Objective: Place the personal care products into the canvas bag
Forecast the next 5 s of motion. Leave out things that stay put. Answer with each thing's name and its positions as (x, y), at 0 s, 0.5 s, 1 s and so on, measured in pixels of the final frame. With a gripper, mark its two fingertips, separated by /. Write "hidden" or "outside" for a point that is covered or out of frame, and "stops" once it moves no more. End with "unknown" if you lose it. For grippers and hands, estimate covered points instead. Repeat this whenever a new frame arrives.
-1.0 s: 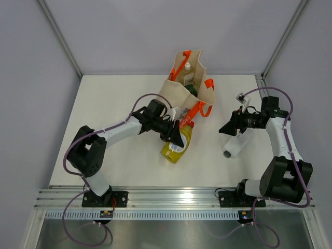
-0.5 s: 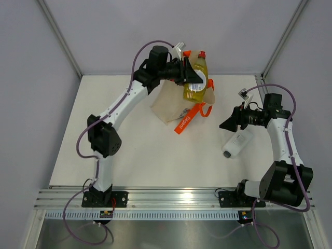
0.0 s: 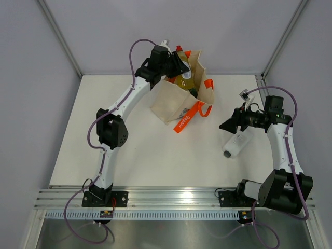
yellow bottle with red cap: (185, 73) (188, 77) (192, 81) (193, 82) (193, 82) (193, 82) (193, 82) (193, 82) hidden (192, 85) (192, 85)
white bottle with dark cap: (238, 143) (238, 143) (238, 143) (236, 143) (236, 140) (227, 137) (217, 131) (210, 90) (193, 75) hidden hidden
robot's left gripper: (183, 71)/(188, 69) (178, 72)/(192, 69) (146, 80)/(164, 84) (131, 126)/(148, 129) (131, 128)/(147, 129) (131, 128)/(147, 128) (131, 129)/(148, 128) (132, 129)/(148, 127) (133, 129)/(149, 127) (133, 130)/(149, 129) (130, 130)/(147, 130)
robot's right gripper: (220, 126)/(226, 122) (221, 125)/(228, 120) (233, 147)/(232, 129) (242, 154)/(236, 138) (240, 151)/(233, 137) (227, 140)/(228, 130) (212, 137)/(214, 132) (205, 96)/(213, 92) (183, 73)/(195, 70) (178, 71)/(192, 67) (196, 69)/(212, 66)

